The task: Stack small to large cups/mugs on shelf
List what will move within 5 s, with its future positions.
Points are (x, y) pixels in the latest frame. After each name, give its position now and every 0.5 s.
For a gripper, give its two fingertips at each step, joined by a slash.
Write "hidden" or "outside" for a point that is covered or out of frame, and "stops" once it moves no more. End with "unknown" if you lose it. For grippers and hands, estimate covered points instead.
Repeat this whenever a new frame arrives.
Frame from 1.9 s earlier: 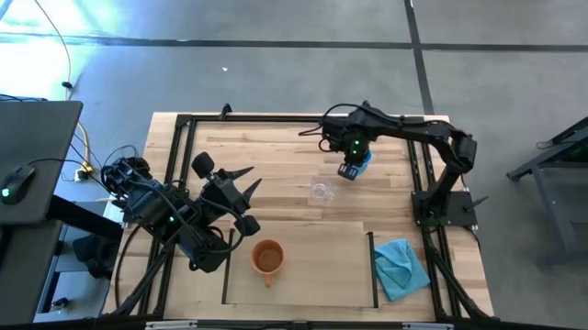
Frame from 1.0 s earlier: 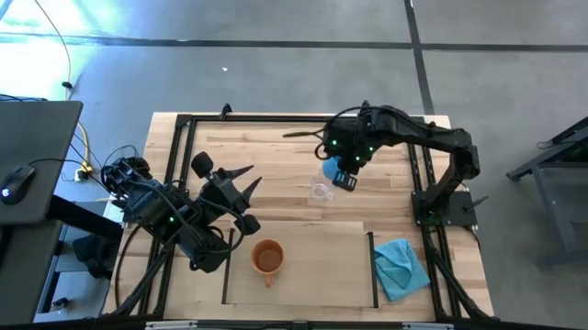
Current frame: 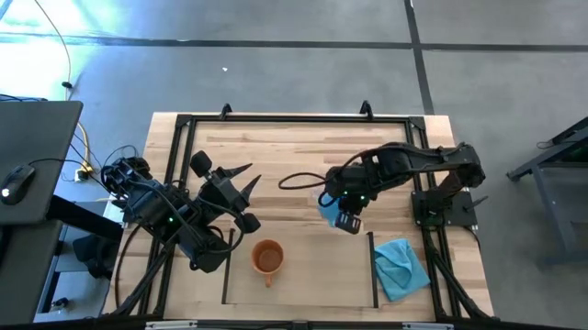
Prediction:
blue mug: (334, 210) (327, 227) (321, 244) (315, 260) (313, 265) (313, 265) (315, 266) (318, 267) stops
robot's left gripper: (253, 165)/(260, 174) (253, 165)/(260, 174) (253, 165)/(260, 174) (253, 165)/(260, 174) (253, 165)/(260, 175) (252, 163)/(259, 173) (242, 156)/(249, 166) (236, 155)/(243, 164) stops
robot's right gripper: (340, 208)/(340, 208) (331, 227)/(331, 227) (328, 246)/(328, 246) (321, 256)/(321, 256) (319, 262)/(319, 262) (319, 263)/(319, 263) (320, 266)/(320, 266) (319, 270)/(319, 270) (324, 274)/(324, 274) stops

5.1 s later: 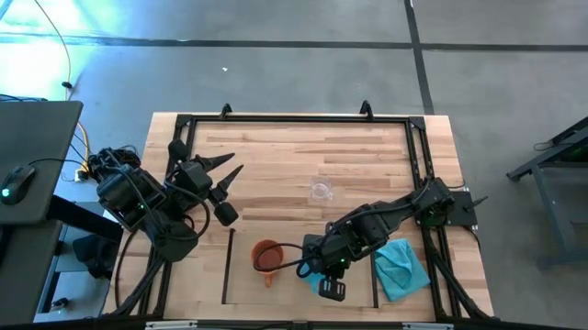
blue mug: (318, 271) (318, 271) (322, 270) (331, 270) (327, 269) (325, 269) (324, 270) (322, 270) (322, 270) (325, 271) (324, 266)
robot's right gripper: (324, 273)/(324, 273) (324, 271)/(324, 271) (329, 271)/(329, 271) (337, 269)/(337, 269) (334, 270)/(334, 270) (333, 270)/(333, 270) (332, 271)/(332, 271) (330, 273)/(330, 271) (327, 275)/(327, 273) (330, 276)/(330, 276) (326, 276)/(327, 271)

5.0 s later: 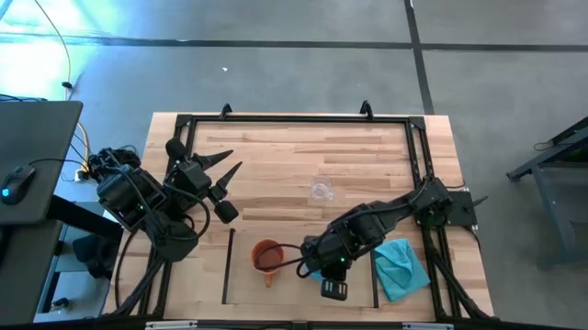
blue mug: (324, 266) (322, 263) (323, 265) (322, 263) (322, 263) (309, 264) (306, 263) (304, 259) (304, 257) stops
robot's right gripper: (326, 276)/(327, 271) (321, 275)/(321, 270) (320, 282)/(320, 276) (320, 280)/(321, 273) (318, 277)/(318, 274) (306, 275)/(307, 273) (299, 281)/(299, 279) (302, 271)/(303, 269) (301, 275)/(303, 268) stops

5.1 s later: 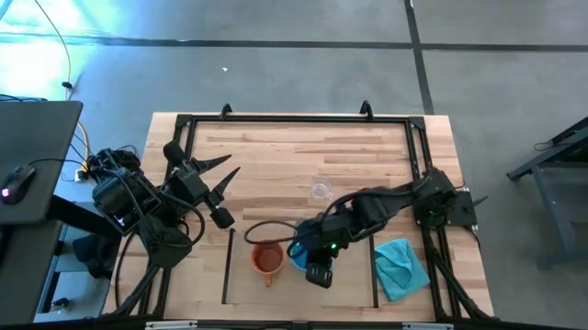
robot's right gripper: (305, 266)/(307, 259) (319, 213)/(321, 206) (342, 182)/(345, 176) (349, 175)/(354, 170) (342, 184)/(347, 180) (339, 195)/(342, 191) (335, 199)/(338, 195) (333, 200)/(336, 195) (330, 199)/(334, 195) stops

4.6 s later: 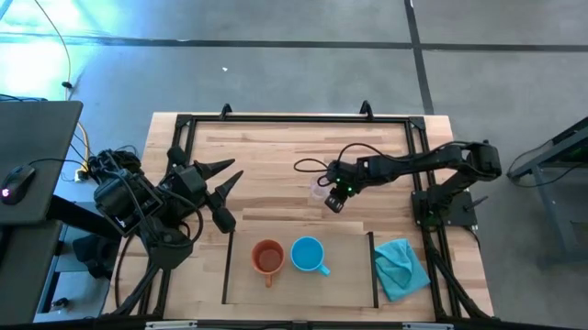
clear plastic cup: (321, 191) (320, 190) (321, 188) (327, 181) (334, 173) (340, 170) (344, 186) (346, 202) (347, 217) (348, 234) (348, 250)
robot's left gripper: (236, 161)/(243, 170) (235, 160)/(243, 170) (235, 158)/(242, 168) (243, 178)/(249, 189) (246, 178)/(251, 189) (234, 157)/(242, 167) (223, 135)/(233, 144) (221, 121)/(231, 129) (221, 116)/(231, 123) stops
robot's right gripper: (330, 196)/(333, 192) (331, 195)/(332, 193) (331, 193)/(331, 193) (331, 185)/(331, 185) (339, 179)/(339, 179) (355, 171)/(355, 171) (358, 194)/(358, 194) (359, 211)/(359, 211) (356, 229)/(356, 229) (360, 246)/(360, 246) (363, 259)/(363, 259)

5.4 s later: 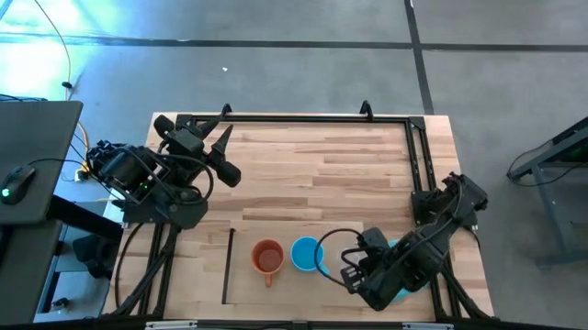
robot's left gripper: (222, 117)/(232, 124) (223, 118)/(232, 125) (223, 118)/(233, 125) (223, 118)/(233, 125) (223, 118)/(232, 125) (223, 117)/(232, 125) (223, 117)/(232, 125) (233, 137)/(241, 146) (242, 149)/(248, 163) (216, 110)/(219, 127) (178, 74)/(180, 90)
robot's right gripper: (364, 269)/(364, 269) (361, 269)/(361, 269) (360, 270)/(360, 270) (355, 274)/(359, 272) (355, 273)/(358, 272) (351, 270)/(359, 267) (351, 270)/(359, 266) (347, 255)/(351, 247) (382, 177)/(384, 165) (442, 108)/(444, 96) (496, 90)/(496, 76)

